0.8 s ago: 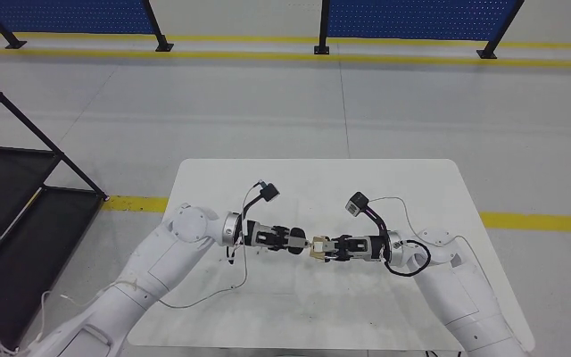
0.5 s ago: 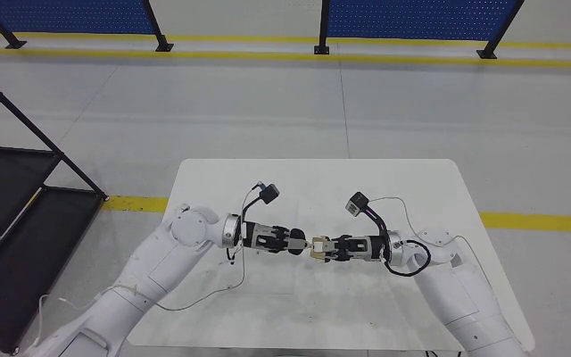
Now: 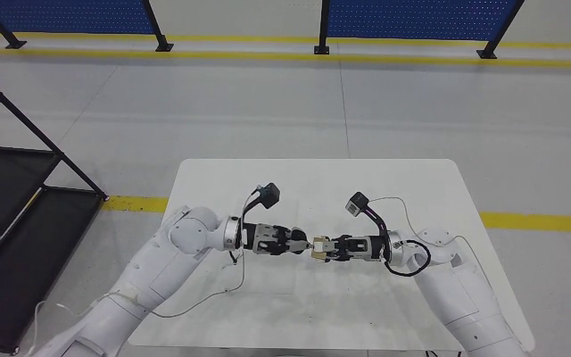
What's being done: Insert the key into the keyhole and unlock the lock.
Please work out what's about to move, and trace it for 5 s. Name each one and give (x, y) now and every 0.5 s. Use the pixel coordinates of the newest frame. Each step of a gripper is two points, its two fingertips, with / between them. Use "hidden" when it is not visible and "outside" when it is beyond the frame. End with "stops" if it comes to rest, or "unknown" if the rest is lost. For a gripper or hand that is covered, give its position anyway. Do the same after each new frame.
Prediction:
robot's left gripper: (308, 244)/(308, 245) (308, 244)/(308, 244) (309, 243)/(309, 243) (310, 243)/(310, 244) (310, 246)/(310, 247) (311, 248)/(312, 248) (310, 249)/(310, 249) (309, 249)/(309, 249) (298, 243)/(298, 244) (266, 217)/(275, 255) (244, 204)/(259, 261)

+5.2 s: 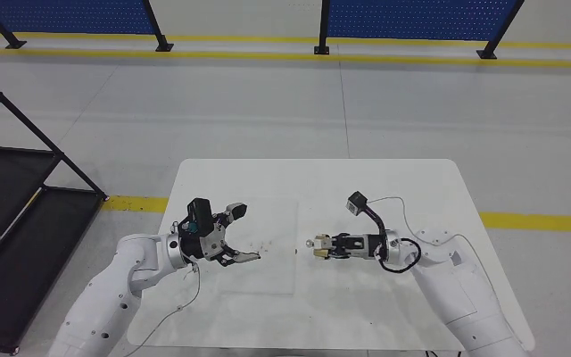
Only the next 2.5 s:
brass padlock: (326, 246) (329, 249) (332, 252) (330, 254) (324, 257) (319, 259)
small silver key: (311, 244) (318, 245) (324, 247) stops
robot's right gripper: (313, 247)/(313, 247) (318, 248)/(319, 248) (326, 251)/(326, 251) (325, 248)/(332, 250) (323, 228)/(353, 234) (329, 224)/(358, 222)

